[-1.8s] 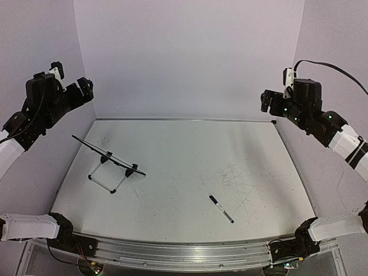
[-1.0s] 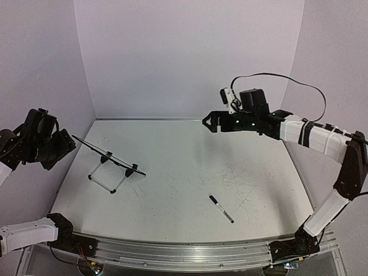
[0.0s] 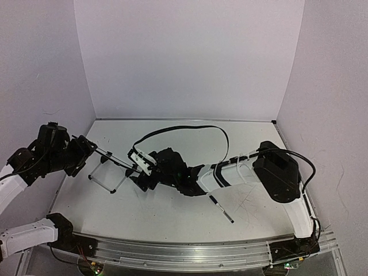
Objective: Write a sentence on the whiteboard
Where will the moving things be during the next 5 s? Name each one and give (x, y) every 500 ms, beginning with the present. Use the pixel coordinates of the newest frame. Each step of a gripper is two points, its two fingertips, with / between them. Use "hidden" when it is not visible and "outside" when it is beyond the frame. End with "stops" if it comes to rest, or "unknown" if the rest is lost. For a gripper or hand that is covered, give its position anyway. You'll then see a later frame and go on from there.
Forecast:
small whiteboard with stand: (109, 159) (109, 159) (109, 159) (113, 157) (120, 156) (140, 150) (149, 145) (151, 144) (152, 143) (152, 143) (155, 145)
left gripper: (97, 147)/(89, 141) (106, 143)/(101, 139) (105, 147)/(102, 144) (108, 149)/(106, 146) (114, 147)/(112, 145) (132, 140)/(130, 138) (139, 139)/(137, 136) (143, 137)/(141, 134) (142, 131)/(140, 128) (137, 127)/(134, 123) (132, 126)/(129, 122)
right gripper: (129, 178)/(135, 169) (125, 175)/(130, 170) (126, 183)/(132, 176) (128, 189)/(134, 180) (129, 192)/(137, 181) (136, 189)/(147, 178) (132, 185)/(137, 177) (160, 168)/(163, 164) (171, 163)/(173, 160) (169, 165)/(171, 162) (169, 168)/(172, 165)

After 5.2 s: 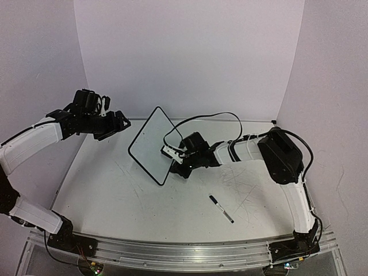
small whiteboard with stand: (157, 146) (176, 147) (179, 150) (178, 150) (181, 149) (183, 148) (183, 149) (180, 150) (180, 154) (187, 152) (191, 151)
left gripper: (131, 124)/(128, 121) (135, 136)/(133, 133) (141, 154)/(140, 150) (149, 157)/(147, 154) (158, 154)/(157, 152) (162, 154)/(161, 152) (163, 155)/(162, 153) (152, 157)/(150, 154) (151, 161)/(150, 159) (157, 158)/(156, 156) (162, 158)/(160, 155)
right gripper: (170, 171)/(173, 167) (176, 178)/(179, 175) (179, 179)/(182, 177) (199, 168)/(201, 165) (208, 169)/(211, 165) (210, 169)/(212, 165) (210, 168)/(212, 164) (210, 170)/(212, 167) (203, 182)/(206, 179) (206, 181)/(210, 178) (208, 181)/(211, 178)

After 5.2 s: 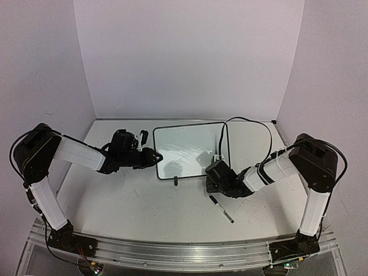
left gripper: (163, 158)/(162, 156) (162, 153)/(160, 150) (159, 152)/(157, 150) (158, 158)/(157, 154) (158, 161)/(156, 158) (159, 163)/(158, 159) (162, 164)/(160, 161) (159, 161)/(157, 158) (155, 155)/(154, 152) stops
right gripper: (208, 181)/(211, 178) (207, 182)/(211, 179) (209, 194)/(212, 188) (218, 174)/(221, 169) (220, 172)/(221, 167) (219, 177)/(221, 172) (215, 181)/(217, 176) (209, 181)/(212, 177) (213, 177)/(216, 174) (211, 200)/(215, 193) (212, 207)/(216, 201)

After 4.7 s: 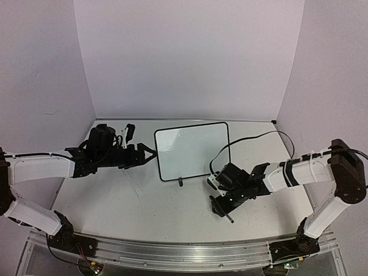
white marker pen: (221, 209) (220, 207) (206, 197) (196, 192) (195, 191) (195, 191) (193, 172) (185, 142) (188, 120) (193, 120) (196, 117)
dark marker cap: (213, 200) (211, 198) (196, 190) (184, 187) (184, 186) (184, 186) (180, 170) (171, 145) (173, 126) (177, 126) (178, 124)
left gripper: (157, 155)/(155, 151) (154, 155)/(153, 151) (160, 168)/(166, 161) (170, 180)/(180, 172) (183, 191)/(191, 185) (186, 190)/(189, 187) (183, 173)/(184, 170) (175, 147)/(175, 143) (176, 128)/(177, 124) (180, 129)/(181, 125) (181, 126)/(183, 122)
right gripper: (213, 211)/(217, 202) (212, 204)/(214, 201) (203, 197)/(205, 194) (195, 193)/(197, 191) (194, 193)/(196, 190) (194, 193)/(196, 190) (198, 189)/(205, 187) (207, 172)/(213, 170) (198, 148)/(202, 145) (189, 128)/(192, 124) (189, 123)/(192, 117)

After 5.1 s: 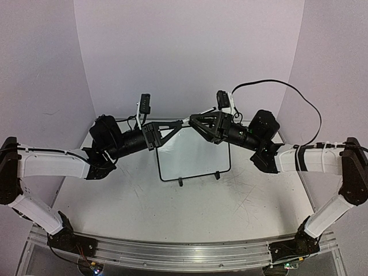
white marker pen: (197, 116) (198, 117) (203, 117) (236, 110) (248, 115) (250, 118) (250, 119) (248, 119) (247, 117) (237, 125) (210, 124)
dark marker cap: (179, 123) (180, 124) (176, 129) (145, 154) hidden hidden hidden (138, 185) (140, 187) stops
left gripper: (182, 125)/(183, 121) (183, 127)/(184, 123) (179, 132)/(180, 127) (148, 155)/(148, 152) (136, 176)/(134, 172) (135, 179)/(134, 175) (137, 177)/(136, 173) (137, 172)/(135, 167) (136, 156)/(135, 153) (135, 149)/(133, 146) (149, 149)/(147, 146)
right gripper: (189, 122)/(191, 116) (187, 122)/(189, 118) (191, 121)/(192, 118) (225, 112)/(228, 109) (240, 118)/(242, 114) (242, 121)/(244, 118) (242, 121)/(244, 118) (240, 121)/(243, 118) (240, 120)/(242, 116) (229, 128)/(231, 125) (202, 128)/(205, 125)

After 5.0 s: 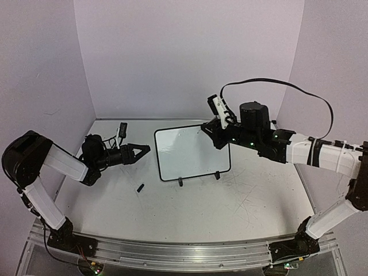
white marker pen: (208, 124) (179, 129) (175, 128) (171, 129) (169, 131) (168, 130) (168, 129) (168, 129) (168, 131) (168, 135) (167, 138)
left gripper: (150, 150)/(148, 146) (157, 149)/(155, 146) (156, 149)/(154, 147) (160, 150)/(160, 147) stops
right gripper: (201, 128)/(203, 125) (171, 133)/(174, 131) (166, 133)/(169, 130) (162, 133)/(165, 130) (160, 135)/(163, 132) (160, 134)/(162, 131) (159, 133)/(162, 131) (159, 133)/(162, 131) (159, 135)/(162, 132) (159, 139)/(162, 136) (159, 142)/(162, 139)

